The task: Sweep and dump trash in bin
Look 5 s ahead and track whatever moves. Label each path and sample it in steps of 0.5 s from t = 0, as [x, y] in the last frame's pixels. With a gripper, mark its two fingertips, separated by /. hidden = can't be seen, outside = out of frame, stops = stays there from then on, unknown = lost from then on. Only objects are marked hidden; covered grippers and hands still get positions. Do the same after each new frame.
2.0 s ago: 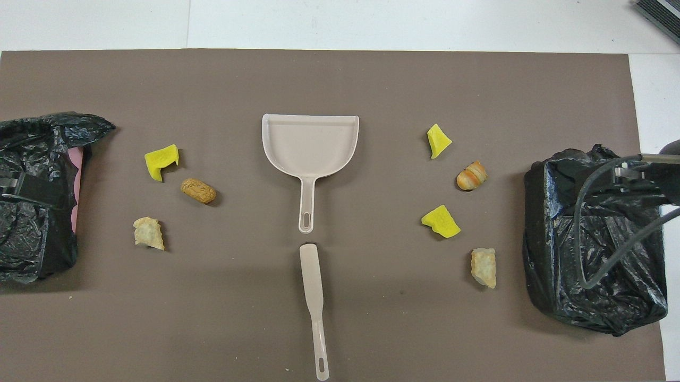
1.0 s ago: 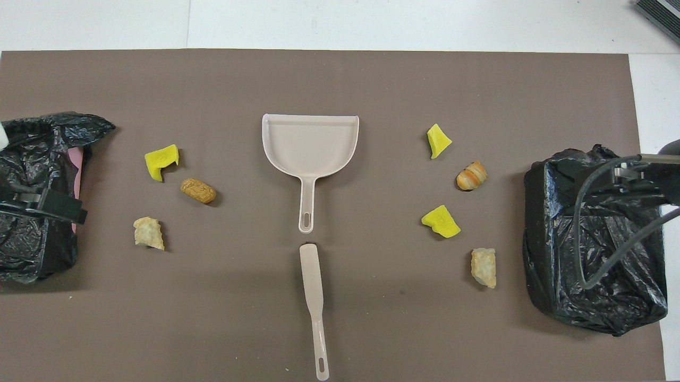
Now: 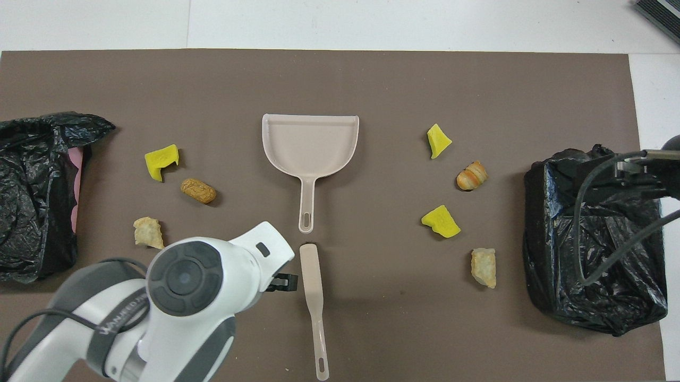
beige dustpan: [309, 157] [309, 157] [309, 157] [309, 157] [309, 157] [309, 157] [309, 156] [322, 146] [336, 144] [357, 162] [366, 170]
beige hand brush: [314, 308] [314, 308] [314, 308] [314, 308] [314, 308] [314, 308] [306, 307] [279, 298] [246, 278] [165, 226] [115, 211]
robot's left gripper: [278, 278]/[232, 274] [328, 301]/[288, 301] [334, 313]/[295, 313] [334, 323]/[304, 325] [325, 327]/[303, 329] [322, 328]/[305, 329] [316, 331]/[305, 332] [287, 329]/[276, 329] [231, 283]/[219, 284] [166, 235]/[154, 237] [119, 235]/[107, 237]
robot's right gripper: [644, 192]/[578, 185] [566, 167]/[508, 164] [440, 162]/[392, 156] [362, 156]/[320, 150] [325, 174]/[285, 170] [322, 193]/[287, 191] [319, 198]/[306, 198] [340, 185]/[328, 188] [392, 177]/[382, 187] [413, 170]/[411, 182] [415, 162]/[414, 175]

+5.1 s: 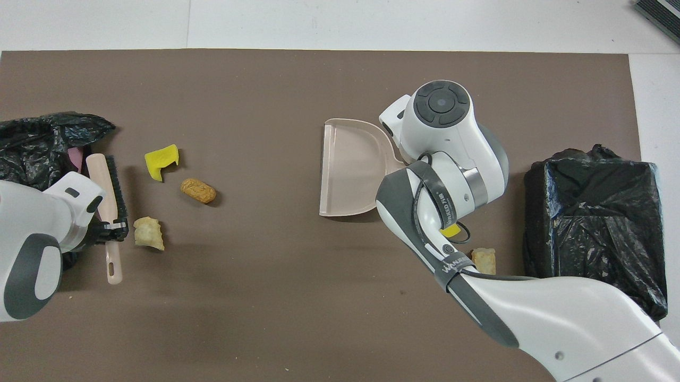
beige dustpan: [367, 170] [367, 170] [368, 172] [368, 177] [369, 179] [370, 181] [371, 185] stops
beige hand brush: [107, 214] [136, 227] [182, 236] [236, 205] [207, 193] [152, 181] [127, 181] [164, 177] [223, 188] [287, 215] [317, 222]
yellow notched sponge scrap: [161, 161] [161, 161] [161, 161] [161, 161] [161, 161] hidden [171, 163] [194, 167] [255, 177] [313, 194] [334, 198]
brown oval nugget: [199, 191] [199, 191] [204, 184] [232, 145] [232, 146] [232, 146] [232, 146] [232, 146] [265, 155] [314, 167] [332, 170]
pale pastry piece with orange crust: [149, 232] [165, 224] [195, 208] [250, 179] [251, 179] [251, 179] [251, 179] [251, 179] [279, 191] [312, 213] hidden
robot's left gripper: [121, 244]/[110, 248] [148, 271]/[137, 277] [229, 236]/[221, 242] [259, 222]/[250, 227] [199, 202]/[189, 206] [119, 203]/[107, 203] [136, 201]/[126, 200] [193, 202]/[183, 200] [233, 215]/[223, 212] [293, 237]/[283, 237] [335, 245]/[325, 245]
robot's right gripper: [415, 164]/[414, 176] [416, 163]/[415, 176] [417, 168]/[417, 180] [418, 169]/[419, 181] [420, 170]/[421, 182] [422, 175]/[422, 187] [422, 175]/[422, 188] [422, 175]/[422, 188] [423, 176]/[423, 188] stops

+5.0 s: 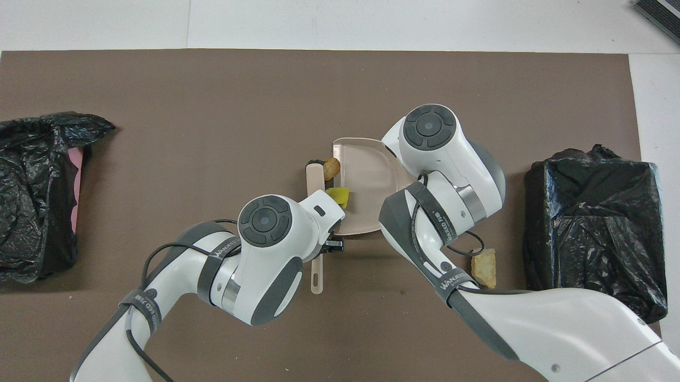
beige dustpan: [376, 186] [376, 186] [376, 186] [405, 173] [479, 164] [568, 199] [618, 234] [644, 250] [654, 253] [667, 250] [662, 239]
beige hand brush: [317, 223] [328, 203] [314, 232] [297, 291] [290, 317] stops
yellow notched sponge scrap: [334, 198] [358, 183] [358, 183] [387, 170] [459, 161] [546, 196] [599, 230] [628, 245] [592, 236] stops
brown oval nugget: [330, 169] [387, 193] [387, 193] [416, 183] [491, 179] [582, 215] [636, 245] [667, 257] [609, 260] [600, 261] [600, 258]
pale pastry piece with orange crust: hidden [362, 212] [362, 212] [390, 201] [460, 197] [546, 234] [601, 266] [634, 278] [601, 283] [593, 286] [593, 286]
robot's left gripper: [335, 246]/[325, 246] [336, 223]/[325, 225] [318, 255]/[307, 258] [309, 322]/[298, 324] [299, 340]/[288, 341] [305, 324]/[275, 329] [287, 262]/[246, 275] [248, 198]/[205, 210] [186, 176]/[139, 181] [117, 179]/[68, 180] [93, 181]/[38, 182]
robot's right gripper: [428, 176]/[429, 189] [428, 176]/[429, 189] [428, 176]/[429, 189] [449, 165]/[449, 177] [543, 153]/[543, 167] [652, 196]/[654, 213] outside outside outside outside outside

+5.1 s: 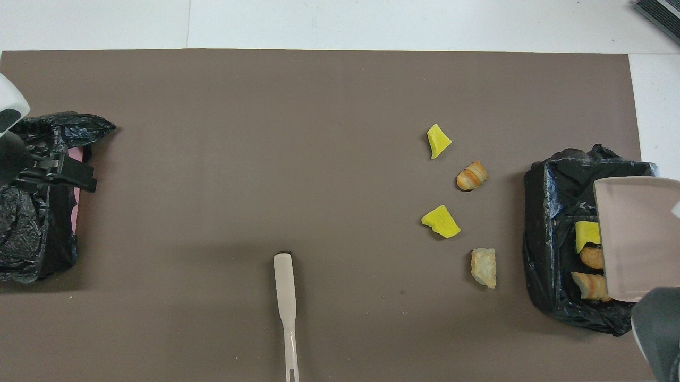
beige dustpan: [661, 238] [598, 195] [523, 162] [402, 112] [330, 135] [293, 153] [288, 162] [288, 168] stops
robot's left gripper: [90, 184]/[34, 184] [80, 186]/[21, 186] [82, 193]/[23, 193] [85, 190]/[26, 189] [89, 187]/[31, 185] [103, 186]/[46, 183] [135, 174]/[83, 169] [156, 156]/[108, 152] [192, 146]/[149, 145] [256, 157]/[216, 156] [305, 182]/[265, 181]
robot's right gripper: outside [674, 186]/[670, 205] [518, 154]/[507, 167] [411, 162]/[397, 167] [328, 192]/[314, 195] [309, 200]/[295, 202] [301, 210]/[288, 211] [304, 207]/[284, 209] [323, 216]/[280, 220] [362, 228]/[314, 233] [338, 287]/[293, 293]

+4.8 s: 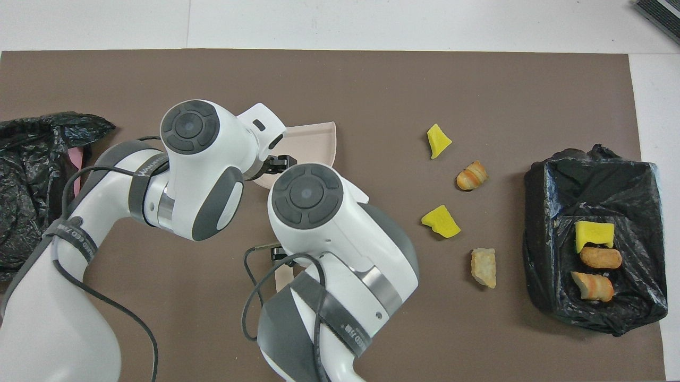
beige dustpan: [289, 168] [289, 168] [289, 168] [289, 168] [287, 159] [267, 136] [234, 118] [205, 121] [218, 158] [248, 189] [279, 216]
beige hand brush: [288, 316] [288, 316] [288, 316] [288, 316] [288, 316] [286, 317] [291, 317] [430, 309] [479, 299] [490, 302] [469, 285]
pale bread chunk: [483, 266] [483, 266] [483, 266] [483, 266] [483, 266] [483, 266] [483, 266] [483, 266] [483, 266] [483, 266] [464, 247]
robot's left gripper: [283, 168]/[243, 168] [313, 191]/[274, 191] [307, 199]/[269, 199] [305, 210]/[280, 211] [296, 202]/[283, 203] [262, 172]/[247, 172] [199, 171]/[185, 169] [165, 174]/[154, 165] [161, 190]/[156, 177] [200, 205]/[199, 192] [231, 229]/[231, 215]
robot's right gripper: [344, 252]/[297, 258] [335, 320]/[291, 325] [321, 348]/[280, 354] [319, 348]/[283, 353] [308, 356]/[278, 361] [295, 359]/[283, 361] [343, 367]/[330, 367] [431, 355]/[419, 351] [481, 337]/[469, 332] [496, 350]/[483, 345] [465, 322]/[454, 318]

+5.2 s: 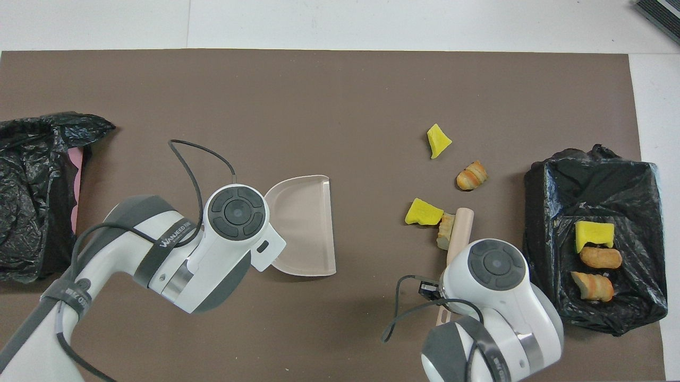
beige dustpan: [289, 228] [299, 233] [302, 233] [303, 232] [303, 232] [303, 231] [302, 228] [300, 228] stops
beige hand brush: [453, 268] [411, 253] [377, 264] [387, 250] [431, 225] [501, 187] [489, 188] [456, 176] [415, 202] [372, 241] [350, 256]
small yellow sponge wedge: [438, 140] [438, 140] [438, 140] [438, 140] [438, 140] [438, 140] [438, 140] [427, 141] [379, 169] [332, 213] [309, 227]
orange striped bread roll: [472, 176] [472, 176] [472, 176] [472, 176] [472, 176] [472, 176] [465, 173] [437, 169] [393, 198] [349, 240] [325, 254]
yellow sponge chunk: [424, 213] [366, 220] [307, 243] [296, 245] [296, 245] [296, 244] [296, 241] [295, 242] [294, 243] [292, 241] [286, 236]
pale bread chunk: [447, 231] [393, 219] [339, 243] [324, 250] [324, 249] [324, 247] [325, 242] [324, 240] [324, 241] [317, 245] [304, 255]
robot's left gripper: [235, 236]/[234, 223] [245, 247]/[244, 234] [247, 249]/[245, 236] [248, 248]/[246, 235] [248, 248]/[246, 235] [249, 247]/[246, 234] [249, 248]/[245, 235] [249, 256]/[244, 243] [248, 259]/[243, 247] stops
robot's right gripper: [451, 302]/[439, 299] [422, 289]/[411, 289] [372, 319]/[360, 323] [431, 283]/[419, 287] [505, 234]/[492, 234] [512, 227]/[500, 226] [499, 224]/[487, 224] [470, 207]/[459, 208] [436, 233]/[426, 237] [384, 286]/[375, 293] [368, 279]/[357, 285]

